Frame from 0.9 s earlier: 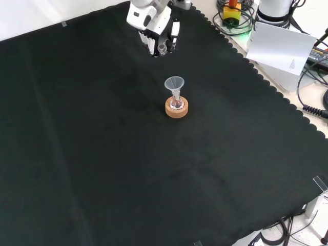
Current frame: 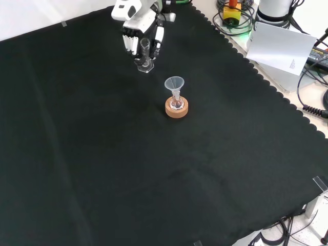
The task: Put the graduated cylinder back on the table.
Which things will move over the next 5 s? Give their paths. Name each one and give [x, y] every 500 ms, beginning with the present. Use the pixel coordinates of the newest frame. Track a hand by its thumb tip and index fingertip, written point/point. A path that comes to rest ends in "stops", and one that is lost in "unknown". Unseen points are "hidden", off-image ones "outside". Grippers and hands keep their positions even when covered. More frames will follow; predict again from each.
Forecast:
clear graduated cylinder: [146, 55] [135, 66] [130, 72] [128, 78] [125, 81] [125, 81] [124, 82] stops
robot hand: [154, 58]/[139, 62] [142, 69]/[129, 71] [137, 76]/[124, 78] [134, 82]/[121, 84] [132, 85]/[119, 87] [132, 84]/[118, 87] [131, 84]/[118, 88] [131, 84]/[117, 88] [131, 84]/[116, 88] [132, 82]/[111, 86] [135, 78]/[103, 80]

